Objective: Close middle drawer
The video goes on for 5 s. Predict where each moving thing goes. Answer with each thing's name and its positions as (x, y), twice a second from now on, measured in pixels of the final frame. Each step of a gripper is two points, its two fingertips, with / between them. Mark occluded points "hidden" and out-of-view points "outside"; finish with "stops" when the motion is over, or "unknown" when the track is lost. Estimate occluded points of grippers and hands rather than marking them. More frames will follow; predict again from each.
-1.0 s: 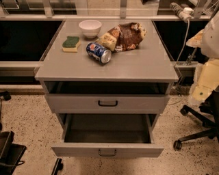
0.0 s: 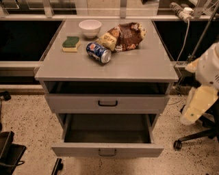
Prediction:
robot gripper with yellow fingers: (186, 122)/(187, 68) (178, 134)/(180, 87) (176, 132)/(178, 91) (174, 138)/(174, 111) (172, 144)/(171, 131) (167, 149)/(165, 145) (155, 151)/(154, 148) (148, 155)/(146, 151) (149, 159)/(146, 155) (147, 161)/(144, 157) (144, 160)/(141, 156)

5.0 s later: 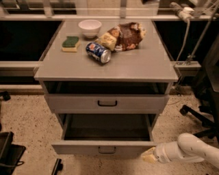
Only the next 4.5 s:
gray drawer with black handle: (107, 134) (107, 130) (107, 127) (108, 125) (108, 124) stops
robot gripper with yellow fingers: (144, 160)/(141, 156) (141, 149)/(140, 145) (140, 140)/(138, 137) (140, 139)/(138, 136) (139, 137)/(138, 134) (136, 135)/(135, 131) (135, 134)/(134, 131) (139, 136)/(138, 133) (140, 140)/(138, 137) (141, 141)/(139, 138)

